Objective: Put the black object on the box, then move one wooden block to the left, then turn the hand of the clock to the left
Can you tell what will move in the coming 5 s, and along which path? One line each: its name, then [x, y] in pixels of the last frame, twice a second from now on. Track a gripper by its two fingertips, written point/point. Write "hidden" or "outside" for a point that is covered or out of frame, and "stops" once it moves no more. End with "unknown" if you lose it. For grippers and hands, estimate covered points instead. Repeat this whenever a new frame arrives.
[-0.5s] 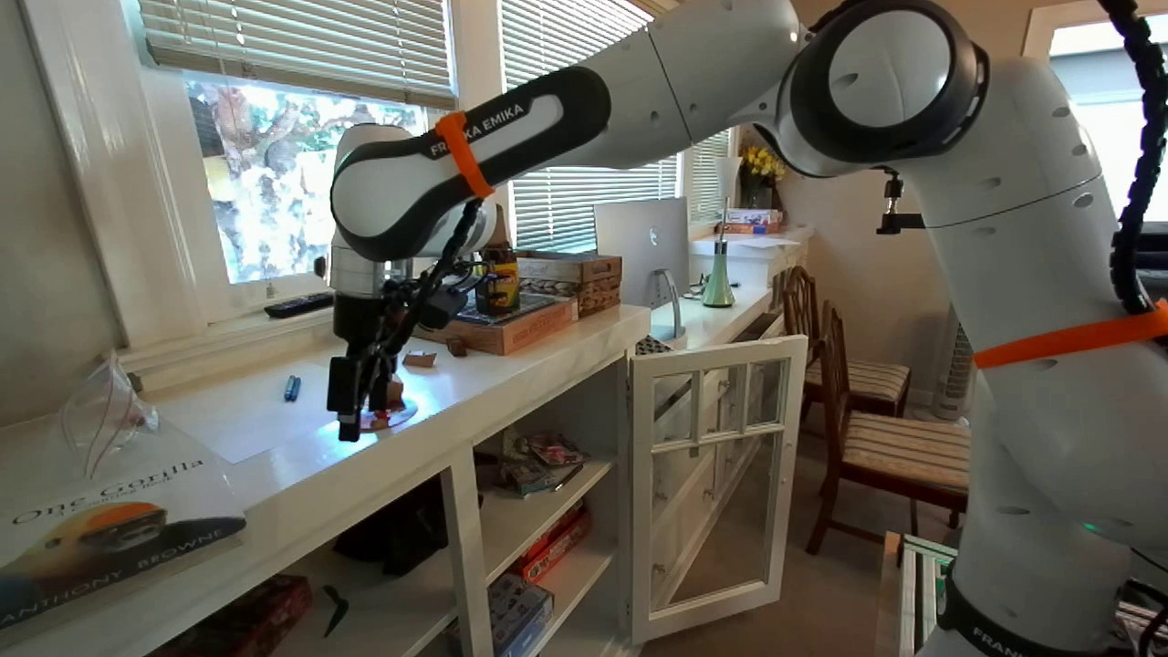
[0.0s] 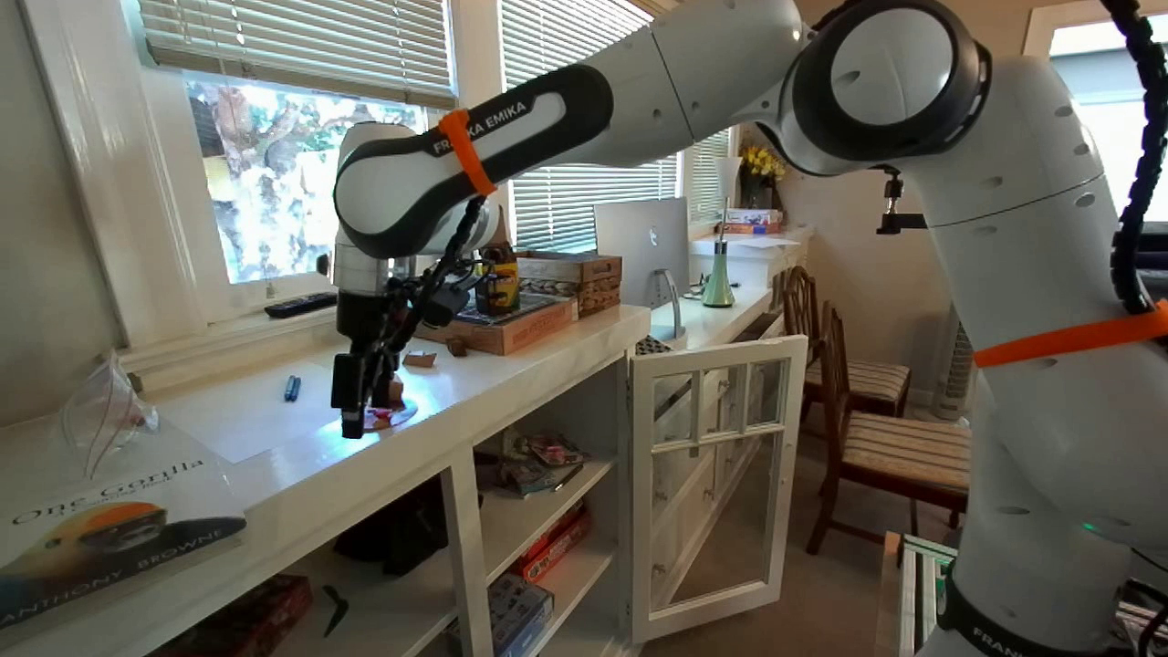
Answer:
gripper: [381, 408]/[357, 437] [375, 405]/[352, 434] [380, 416]/[358, 445] [378, 417]/[352, 444] [375, 418]/[347, 443] [379, 417]/[351, 442] [383, 415]/[355, 439] [383, 411]/[354, 435] [384, 409]/[355, 433] [387, 407]/[358, 431] [389, 387]/[358, 410]

